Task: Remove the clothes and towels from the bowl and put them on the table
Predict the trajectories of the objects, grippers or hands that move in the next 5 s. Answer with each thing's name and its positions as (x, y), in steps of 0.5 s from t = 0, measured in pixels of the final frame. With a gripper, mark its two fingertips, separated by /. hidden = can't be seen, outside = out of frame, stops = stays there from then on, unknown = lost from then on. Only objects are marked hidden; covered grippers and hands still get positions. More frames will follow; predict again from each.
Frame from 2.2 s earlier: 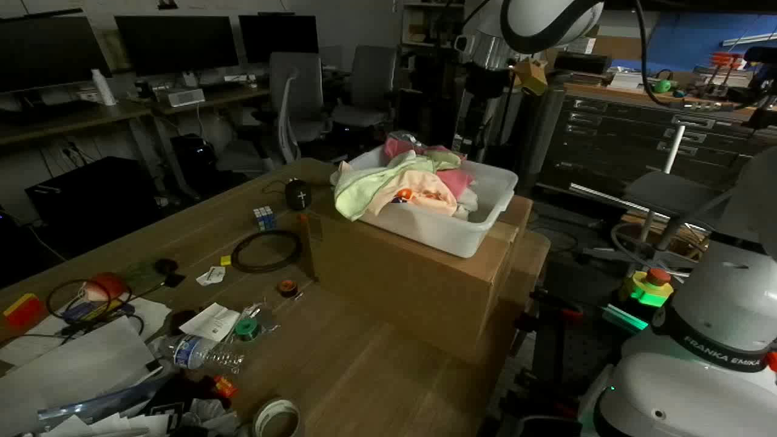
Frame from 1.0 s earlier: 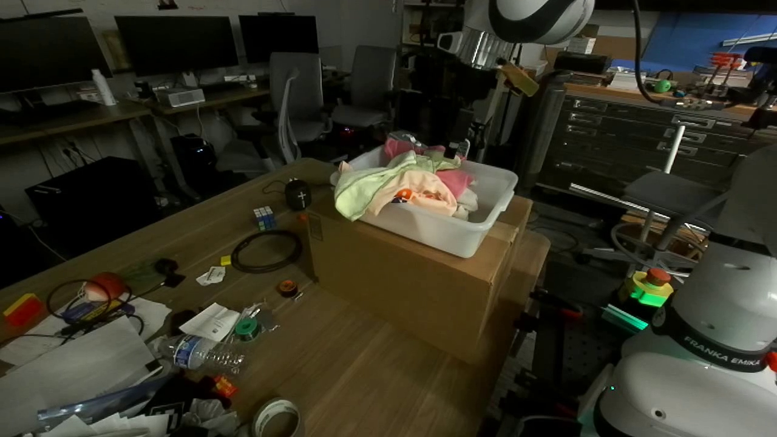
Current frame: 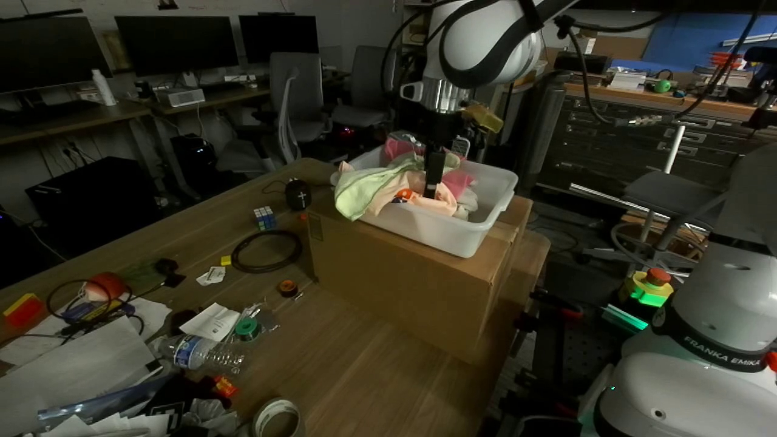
peach printed shirt: (408, 192) (408, 191) (407, 189) (404, 182) (397, 155) (389, 118) (391, 106) (396, 158) (400, 221) (386, 286) (371, 351)
light green towel: (374, 182) (373, 181) (368, 178) (362, 167) (362, 126) (364, 69) (364, 60) (359, 128) (371, 184) (340, 247) (310, 309)
gripper: (427, 181)/(429, 198) (422, 183)/(422, 197) (415, 181)/(414, 184) (408, 163)/(407, 166) (403, 115)/(402, 118) (409, 55)/(407, 58) (409, 42)/(407, 44) (393, 100)/(394, 104) (395, 140)/(400, 144) (379, 151)/(384, 154) (351, 150)/(360, 155)

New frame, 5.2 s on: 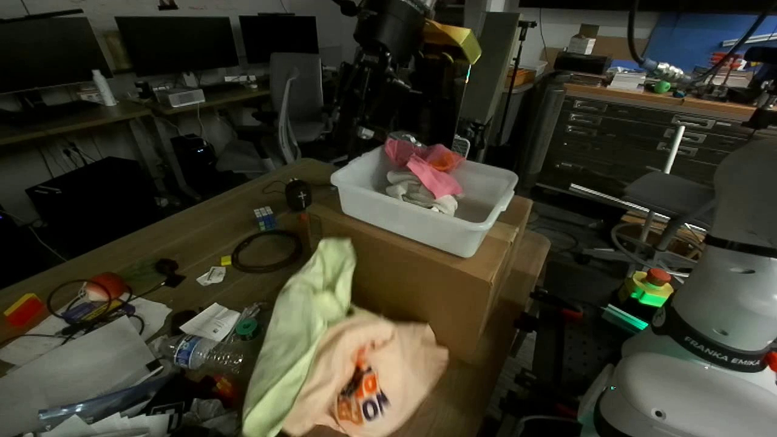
peach printed shirt: (365, 378) (368, 393) stops
light green towel: (297, 334) (283, 361) stops
gripper: (340, 140)/(354, 151) (356, 115)/(367, 140) (409, 129)/(408, 154) (432, 150)/(425, 172) (430, 159)/(421, 178) (420, 163)/(410, 182) (416, 176)/(407, 196) (417, 186)/(410, 206) (414, 191)/(411, 203) (412, 194)/(411, 197) (405, 183)/(404, 187)

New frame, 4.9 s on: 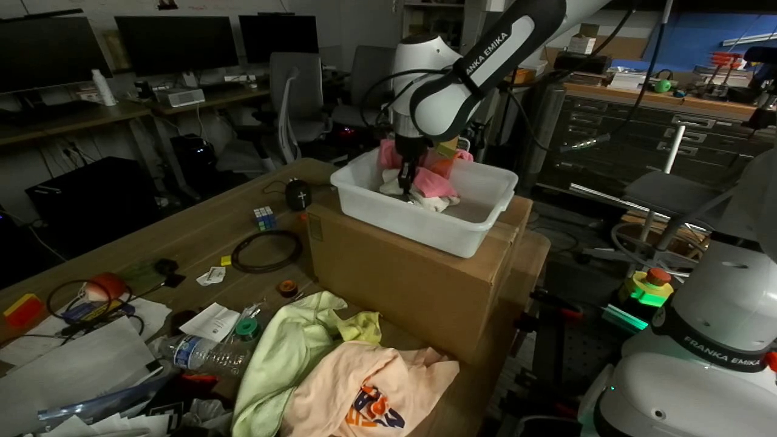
pink shirt: (424, 168) (416, 142) (408, 117) (397, 105) (378, 123) (366, 148) (377, 175) (358, 174) (324, 194) (310, 283) (311, 365)
white towel: (416, 193) (410, 154) (403, 116) (393, 98) (376, 122) (369, 160) (389, 198) (375, 196) (350, 198) (346, 290) (350, 399)
gripper: (408, 189)/(407, 193) (398, 148)/(396, 152) (396, 94)/(394, 98) (396, 66)/(393, 71) (370, 86)/(370, 92) (350, 127)/(353, 135) (366, 168)/(374, 176) (357, 161)/(365, 169) (316, 154)/(325, 163) (314, 164)/(338, 186) (337, 124)/(373, 165)

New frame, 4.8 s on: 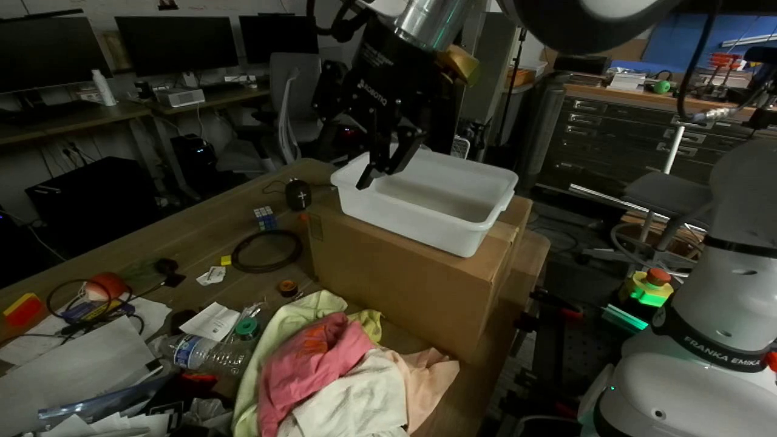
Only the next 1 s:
gripper: (322, 147)/(358, 182) (375, 108)/(401, 146) (458, 105)/(479, 135)

